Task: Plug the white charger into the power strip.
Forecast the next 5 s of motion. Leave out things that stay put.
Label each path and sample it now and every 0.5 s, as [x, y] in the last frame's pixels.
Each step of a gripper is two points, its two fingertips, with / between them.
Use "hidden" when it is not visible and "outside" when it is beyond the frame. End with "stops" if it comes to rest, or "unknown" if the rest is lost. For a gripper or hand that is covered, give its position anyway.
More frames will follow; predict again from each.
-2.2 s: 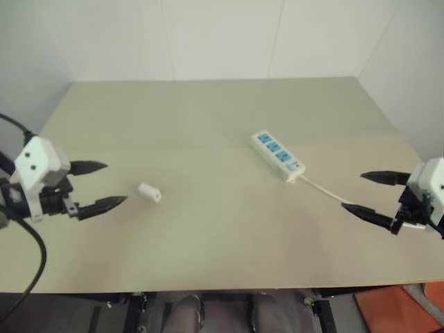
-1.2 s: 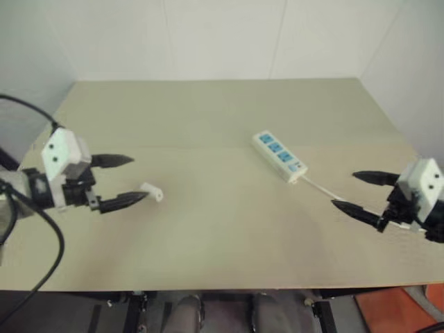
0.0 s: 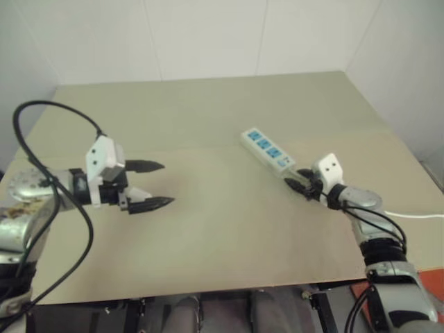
white power strip with blue sockets: [268, 153] [258, 163] [247, 174] [248, 175] [248, 175] [247, 174] [240, 179] [227, 197] [214, 217] [208, 220] [204, 221]
left gripper: [165, 166]/[175, 199] [163, 166]/[173, 199] [163, 168]/[173, 200] [163, 168]/[173, 201] [164, 165]/[175, 198] [165, 164]/[176, 198] [165, 165]/[175, 198] [161, 166]/[170, 199] [145, 169]/[150, 203] [132, 164]/[127, 196] [126, 161]/[111, 191]
right gripper: [296, 171]/[283, 179] [282, 185]/[278, 188] [283, 191]/[274, 200] [293, 182]/[274, 199] [278, 180]/[257, 194] [268, 178]/[247, 189] [262, 180]/[243, 194] [249, 191]/[238, 212] [236, 202]/[233, 229] [230, 204]/[228, 232] [226, 205]/[224, 233]

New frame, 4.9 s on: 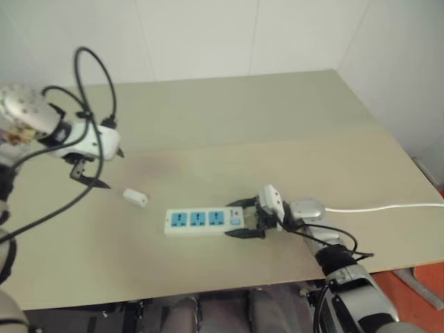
white charger: [136, 198] [136, 198] [136, 198] hidden hidden hidden [233, 170] [233, 187] [219, 198] [213, 209] [214, 215]
left gripper: [125, 157]/[111, 188] [132, 177]/[113, 200] [142, 190]/[123, 215] [144, 194]/[133, 213] [153, 193]/[145, 206] [181, 183]/[175, 195] [238, 164]/[240, 179] [241, 182]/[242, 196] [226, 192]/[229, 205] [220, 202]/[223, 216] [220, 209]/[222, 223]

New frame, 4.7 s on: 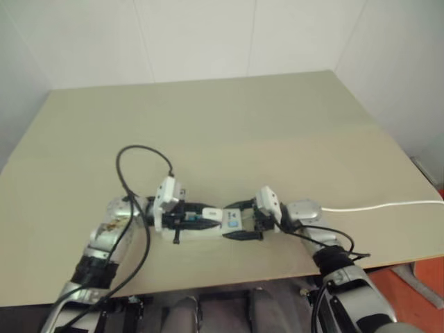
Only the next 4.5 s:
left gripper: [219, 209]/[221, 223] [220, 209]/[223, 223] [221, 209]/[224, 223] [218, 211]/[221, 226] [214, 214]/[217, 229] [215, 215]/[217, 229] [216, 215]/[218, 231] [208, 217]/[209, 240] [196, 212]/[196, 241] [185, 196]/[184, 229]
right gripper: [224, 207]/[222, 235] [224, 207]/[222, 235] [223, 207]/[221, 235] [221, 209]/[219, 237] [219, 210]/[217, 238] [219, 211]/[218, 239] [222, 212]/[220, 239] [224, 212]/[222, 239] [225, 210]/[224, 239] [245, 196]/[244, 225]

